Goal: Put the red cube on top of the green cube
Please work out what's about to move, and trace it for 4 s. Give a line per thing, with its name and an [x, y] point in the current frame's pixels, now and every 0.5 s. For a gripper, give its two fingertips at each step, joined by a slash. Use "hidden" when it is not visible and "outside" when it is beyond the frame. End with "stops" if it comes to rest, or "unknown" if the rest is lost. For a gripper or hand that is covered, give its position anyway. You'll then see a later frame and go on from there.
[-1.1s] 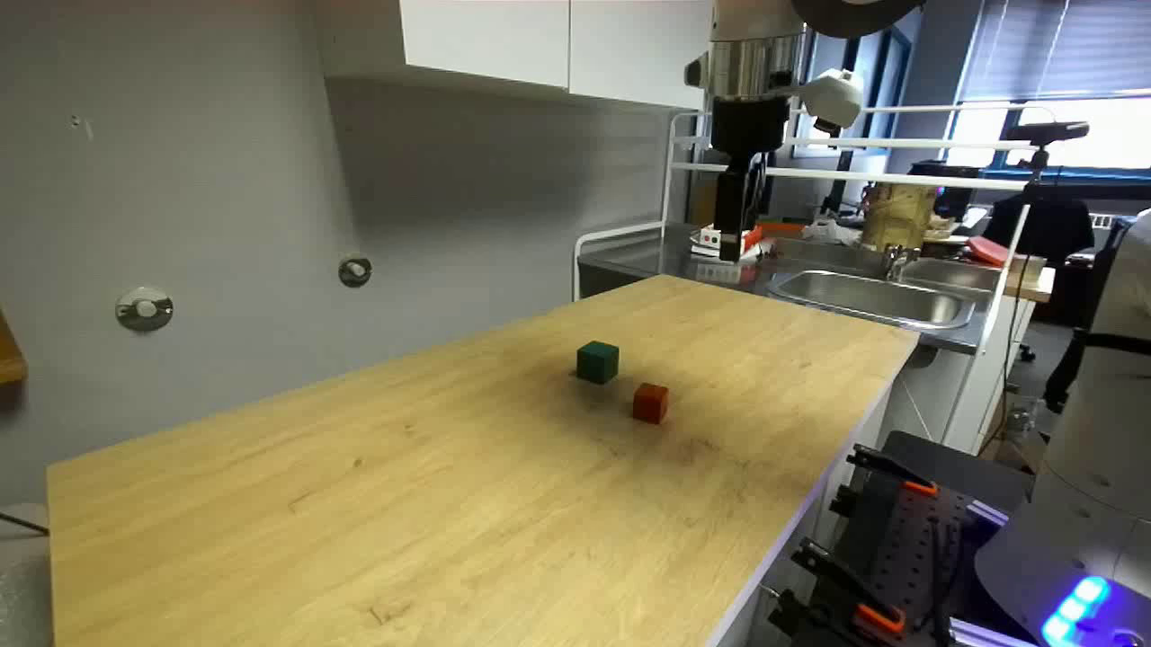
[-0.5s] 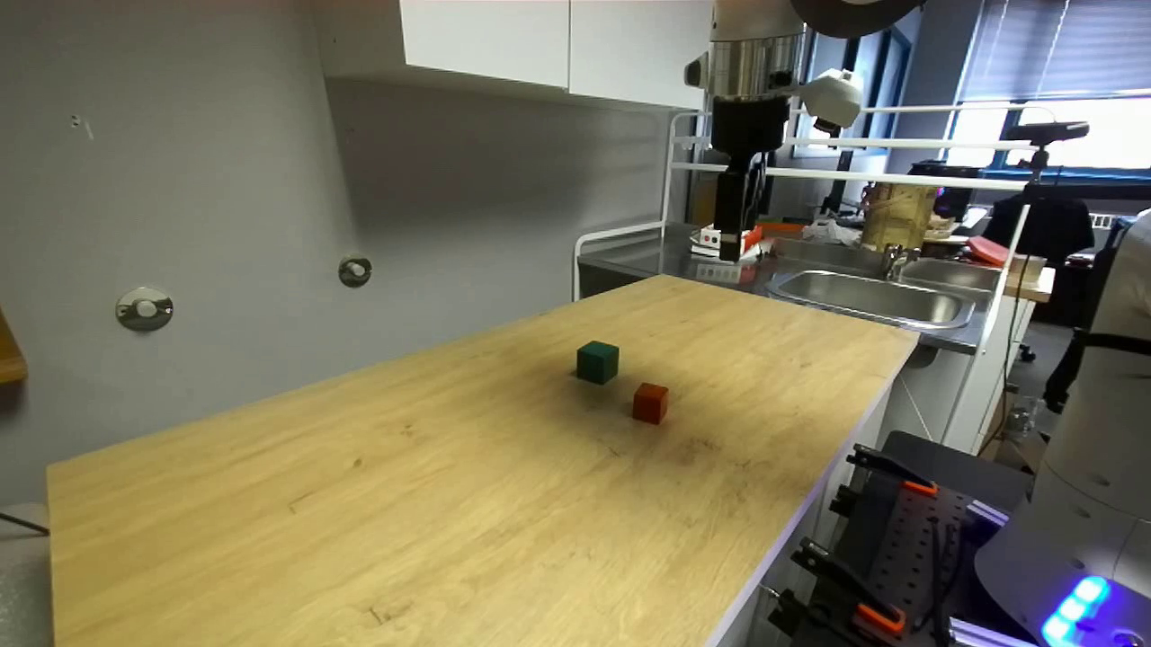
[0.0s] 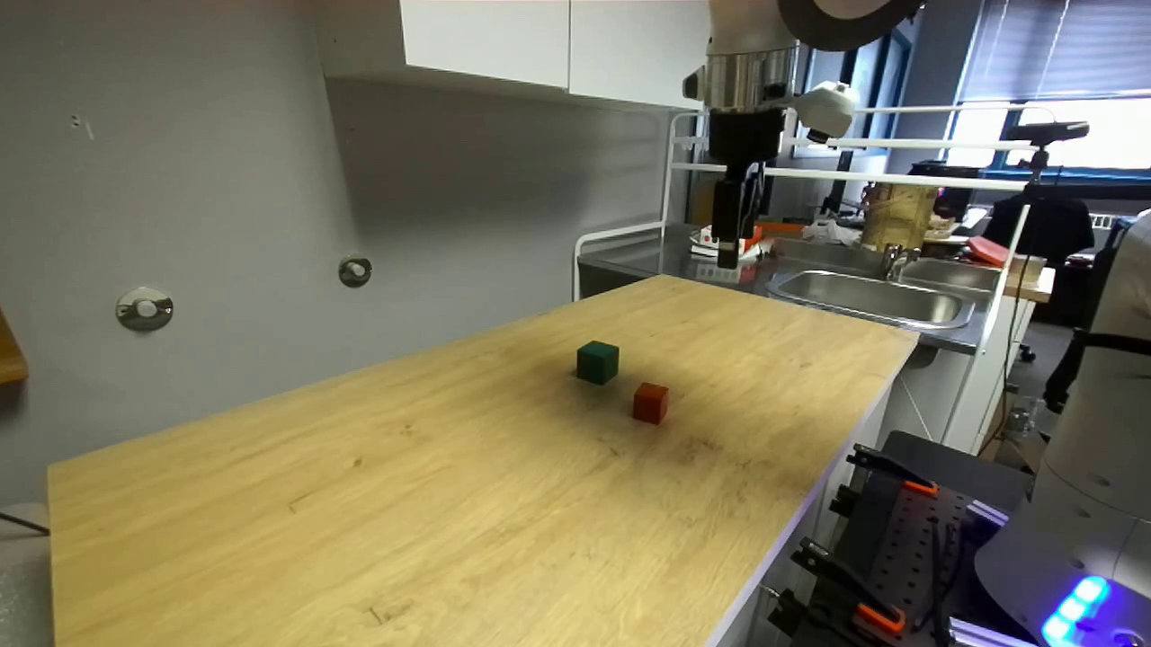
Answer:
red cube: [651, 403] [651, 403] [651, 403] [651, 403] [640, 403] [626, 395] [611, 347] [597, 317] [599, 327]
gripper: [743, 236]/[727, 263] [703, 284]/[684, 307] [680, 353]/[662, 376] [664, 406]/[650, 433] [653, 417]/[646, 432] [643, 395]/[637, 408] [628, 347]/[620, 359] [613, 318]/[605, 329] [614, 329]/[606, 339]

